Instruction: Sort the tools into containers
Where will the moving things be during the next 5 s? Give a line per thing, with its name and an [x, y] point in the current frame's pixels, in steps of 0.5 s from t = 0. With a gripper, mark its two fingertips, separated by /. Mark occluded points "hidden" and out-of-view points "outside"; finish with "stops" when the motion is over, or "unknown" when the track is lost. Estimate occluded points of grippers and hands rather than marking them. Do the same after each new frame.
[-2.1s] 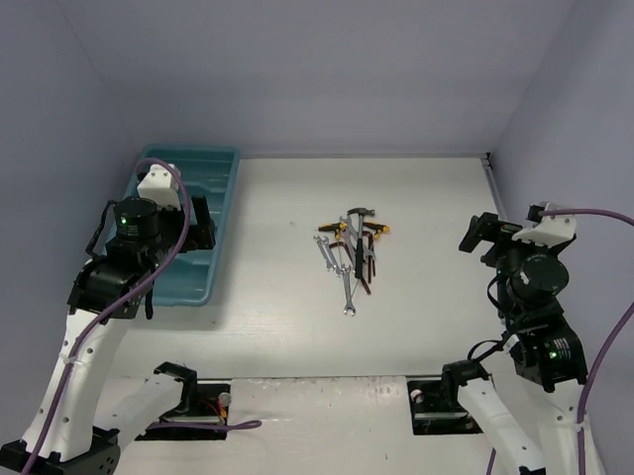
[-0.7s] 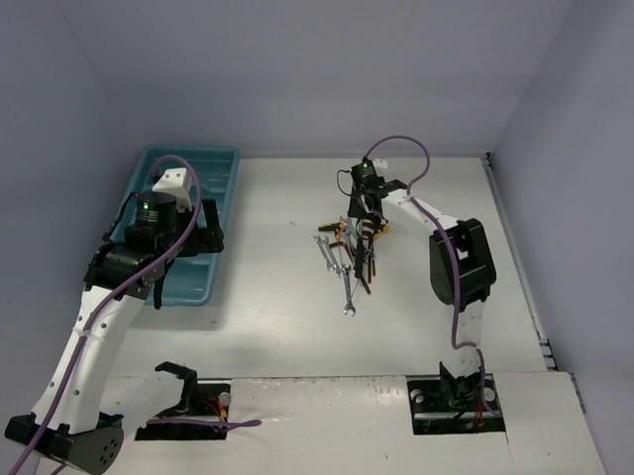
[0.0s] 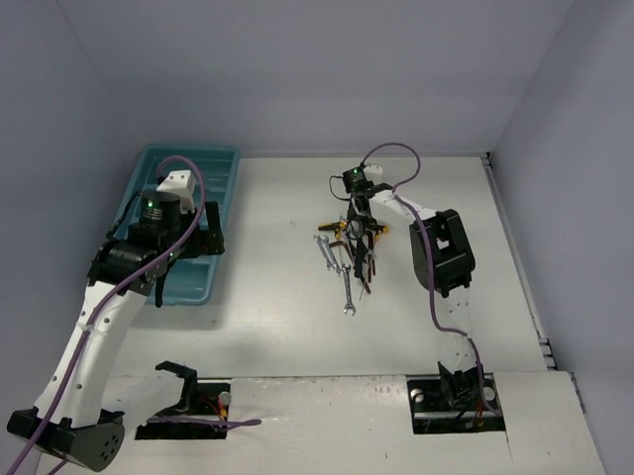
claw hammer with black handle: [359, 240] [351, 234] [332, 216] [320, 240] [315, 245] [311, 250] [312, 254] [311, 255] [287, 241] [247, 208] [202, 161]
robot's left gripper: [181, 240]/[222, 238] [184, 240]/[224, 238] [211, 222]/[247, 217] [240, 200]/[271, 198] [279, 198]/[299, 198] [293, 205]/[311, 204] [300, 211]/[311, 211] [303, 213]/[308, 213] [283, 207]/[288, 207] [193, 155]/[197, 152] [163, 133]/[164, 130]
robot's right gripper: [357, 219]/[364, 221] [357, 217]/[361, 217] [327, 183]/[332, 181] [309, 212]/[313, 209] [301, 222]/[305, 218] [299, 224]/[302, 221] [299, 227]/[302, 223] [298, 229]/[302, 226] [304, 231]/[334, 207] [346, 229]/[380, 210] [334, 235]/[367, 219]

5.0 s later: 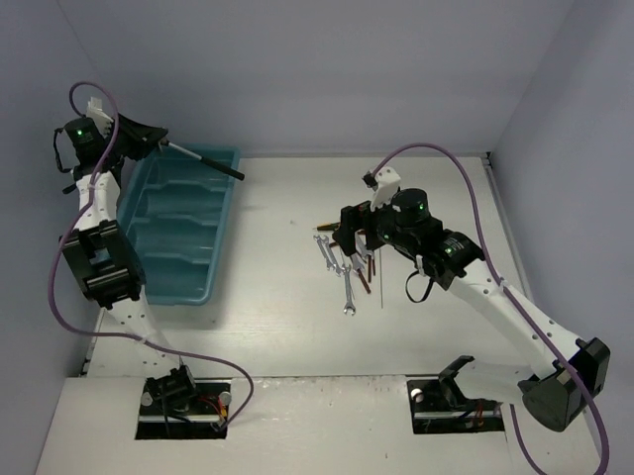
yellow-black T-handle hex key: [376, 241] [376, 241] [376, 241] [376, 241] [376, 241] [376, 241] [376, 241] [376, 241] [374, 232] [371, 220] [360, 218]
robot's left gripper: [164, 135]/[165, 131] [164, 140]/[165, 136] [167, 160]/[171, 147] [153, 171]/[166, 154] [176, 161]/[198, 150] [227, 189]/[255, 182] [261, 224]/[289, 219] [266, 229]/[294, 225] [266, 233]/[294, 231] [274, 215]/[302, 215] [293, 197]/[318, 199]
robot's right gripper: [334, 235]/[367, 220] [334, 238]/[367, 224] [334, 240]/[368, 227] [336, 244]/[370, 232] [347, 239]/[383, 230] [373, 238]/[397, 237] [378, 246]/[393, 247] [378, 241]/[388, 242] [377, 235]/[384, 235] [381, 223]/[385, 223] [339, 205]/[343, 202]

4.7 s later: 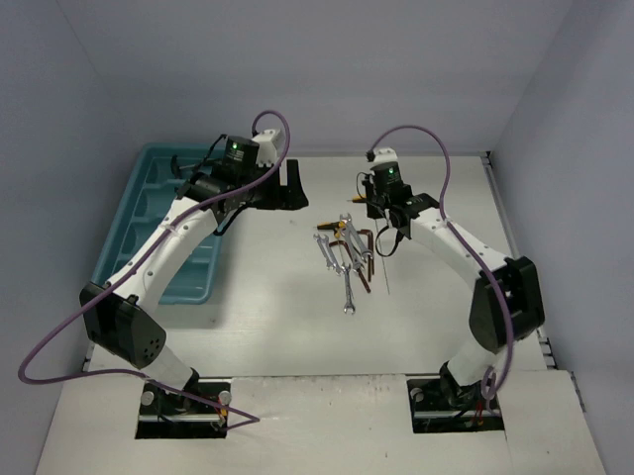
yellow-black T-handle hex key: [371, 216] [353, 219] [335, 223] [312, 220] [239, 206] [170, 241] [141, 268] [132, 274] [146, 282] stops
robot's left gripper: [280, 203]/[307, 203] [296, 198]/[319, 200] [311, 207]/[324, 207] [317, 212]/[322, 212] [244, 203]/[249, 201] [157, 246]/[161, 241] [132, 275]/[136, 270] [122, 275]/[125, 270] [116, 277]/[123, 261] [126, 262]/[140, 240] [200, 233]/[223, 221]
robot's right gripper: [370, 208]/[374, 207] [335, 208]/[338, 206] [328, 212]/[331, 209] [324, 214]/[329, 211] [314, 221]/[345, 199] [328, 238]/[359, 221] [336, 247]/[367, 230] [336, 253]/[367, 235] [336, 255]/[367, 238] [337, 254]/[369, 239] [334, 249]/[350, 245]

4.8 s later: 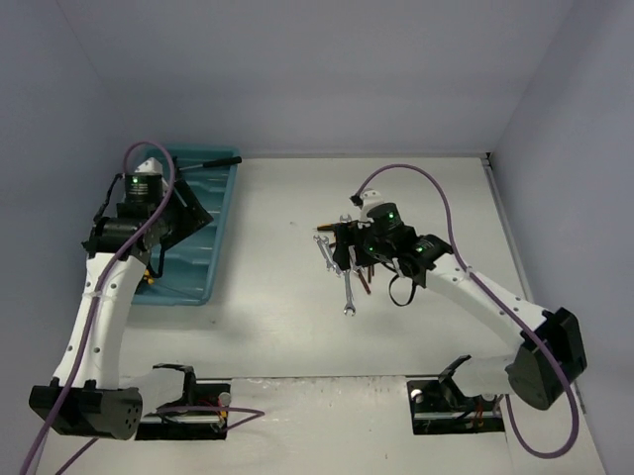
yellow-black T-handle hex key: [335, 238] [335, 238] [334, 238] [334, 237] [323, 226] [316, 228] [315, 236] [312, 238] [264, 236] [182, 246] [145, 271]
robot's left gripper: [186, 232]/[208, 218] [216, 234]/[240, 226] [217, 235]/[242, 228] [218, 235]/[243, 229] [238, 225]/[262, 219] [273, 214]/[294, 208] [292, 221]/[302, 218] [296, 222]/[300, 221] [262, 218]/[266, 216] [164, 242]/[168, 238] [136, 275]/[140, 270]
robot's right gripper: [334, 257]/[360, 249] [331, 236]/[344, 234] [331, 237]/[340, 237] [333, 234]/[337, 234] [319, 218]/[324, 216] [311, 229]/[314, 226] [308, 231]/[312, 227] [308, 233]/[312, 229] [300, 243]/[323, 221] [316, 243]/[343, 221] [320, 253]/[348, 232]

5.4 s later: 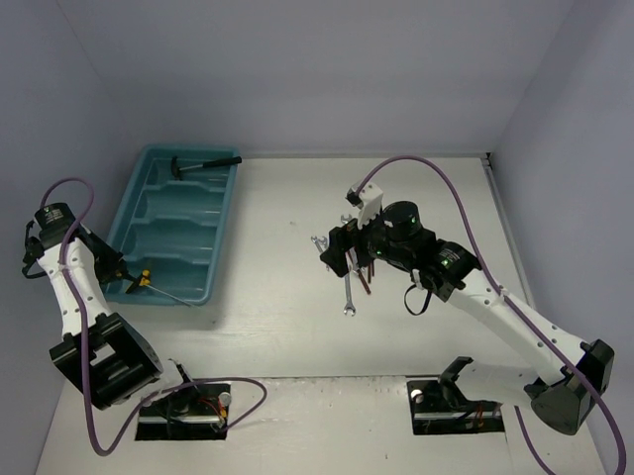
yellow-black T-handle hex key: [149, 284] [149, 284] [149, 284] [149, 284] [149, 284] [152, 285] [170, 288] [179, 290] [179, 290] hidden hidden
yellow-black T-handle hex key: [127, 276] [133, 277] [138, 277] [140, 277] [140, 278] [144, 278] [164, 277] [176, 277] [178, 277] hidden hidden
robot's left gripper: [119, 276]/[124, 272] [115, 272]/[121, 263] [113, 271]/[124, 255] [131, 236]/[149, 222] [131, 221]/[151, 210] [142, 216]/[157, 211] [182, 213]/[184, 213] [208, 226]/[210, 227] [223, 243]/[225, 245] [193, 250]/[202, 254] [182, 254]/[199, 259]
robot's right gripper: [321, 256]/[349, 235] [322, 257]/[350, 236] [323, 259]/[352, 239] [336, 250]/[367, 236] [334, 252]/[365, 238] [331, 256]/[361, 241] [330, 257]/[360, 243] [334, 260]/[363, 245] [337, 264]/[366, 249] stops

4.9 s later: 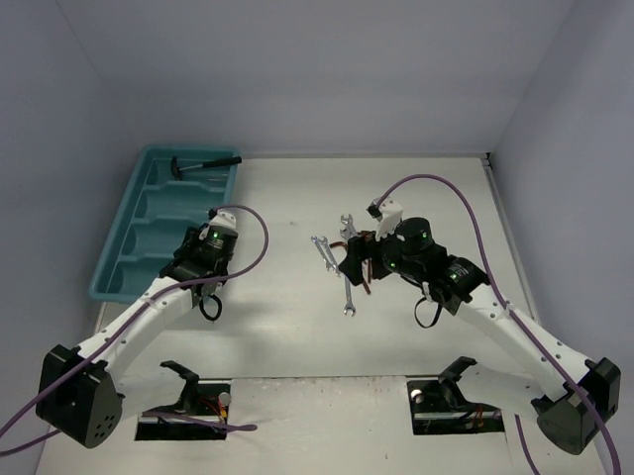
yellow-black T-handle hex key: hidden [181, 273] [181, 273] [177, 271] [164, 276] [138, 274] [133, 279] [136, 281] hidden hidden hidden
robot's left gripper: [182, 255]/[199, 260] [189, 225]/[213, 225] [217, 207]/[237, 209] [229, 210]/[234, 211] [223, 219]/[225, 219] [206, 243]/[209, 243] [195, 261]/[197, 261] [189, 277]/[203, 274] [174, 266]/[189, 262] [163, 294]/[178, 285] [161, 308]/[177, 298]
robot's right gripper: [340, 266]/[369, 251] [333, 262]/[362, 247] [328, 260]/[357, 244] [328, 261]/[356, 246] [328, 261]/[356, 246] [330, 259]/[359, 243] [333, 262]/[361, 246] [333, 264]/[362, 248] stops

